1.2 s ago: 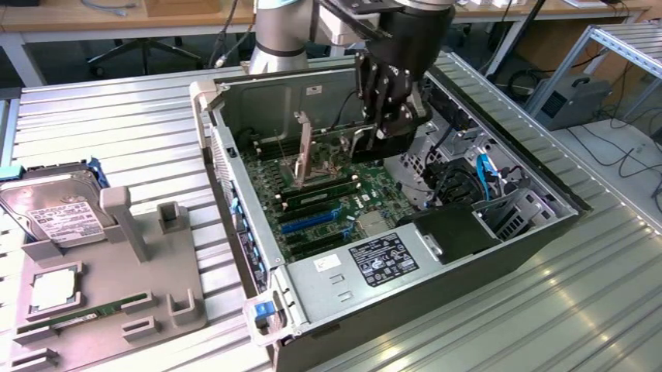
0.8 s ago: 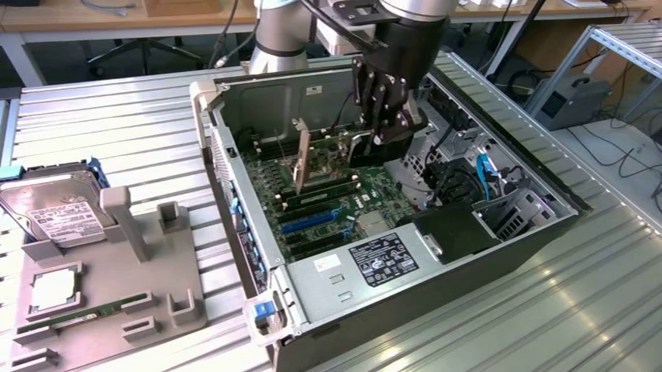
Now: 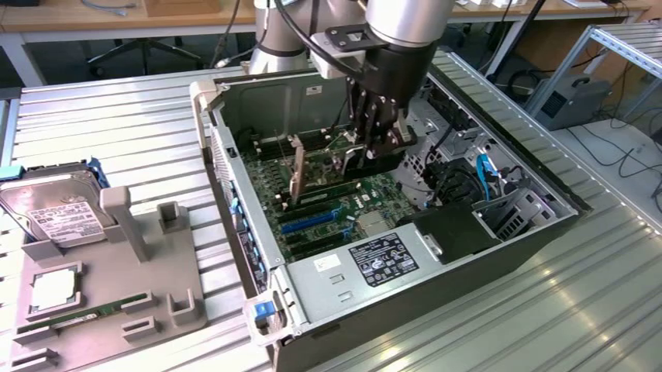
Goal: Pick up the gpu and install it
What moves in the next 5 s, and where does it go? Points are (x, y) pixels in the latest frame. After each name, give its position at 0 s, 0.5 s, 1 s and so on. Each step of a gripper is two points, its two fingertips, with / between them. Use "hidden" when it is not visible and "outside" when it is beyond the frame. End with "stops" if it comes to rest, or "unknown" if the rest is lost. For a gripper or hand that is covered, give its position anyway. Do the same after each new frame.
graphics card with metal bracket: (350, 166) (346, 173) (342, 179) (339, 186) (334, 190) (329, 194) (324, 198) (322, 199) (319, 200) stops
gripper: (361, 151)/(367, 160) (358, 158)/(363, 168) (354, 165)/(359, 175) (350, 172)/(355, 181) (346, 178)/(351, 187) (340, 182)/(345, 191) (336, 185)/(340, 194) (333, 186)/(337, 195) (328, 187)/(333, 196) stops

